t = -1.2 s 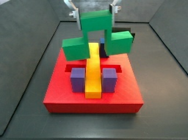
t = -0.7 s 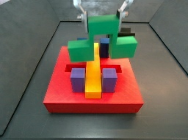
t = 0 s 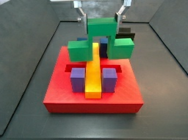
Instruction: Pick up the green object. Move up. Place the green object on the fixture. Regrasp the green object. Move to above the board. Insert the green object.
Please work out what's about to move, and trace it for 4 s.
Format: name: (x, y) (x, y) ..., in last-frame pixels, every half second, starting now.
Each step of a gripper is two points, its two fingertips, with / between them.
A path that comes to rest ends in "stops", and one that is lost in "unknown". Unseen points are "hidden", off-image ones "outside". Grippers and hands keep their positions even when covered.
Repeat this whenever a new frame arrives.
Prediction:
green arch block: (101, 40) (96, 42) (93, 49) (93, 54) (96, 54) (96, 54) (95, 53) (94, 55) (93, 56)
gripper: (108, 31)/(93, 32) (103, 34)/(88, 34) (100, 42)/(85, 42) (100, 48)/(85, 48) (103, 48)/(89, 48) (103, 48)/(88, 47) (103, 47)/(89, 47) (100, 49)/(86, 48) (100, 52)/(86, 51)

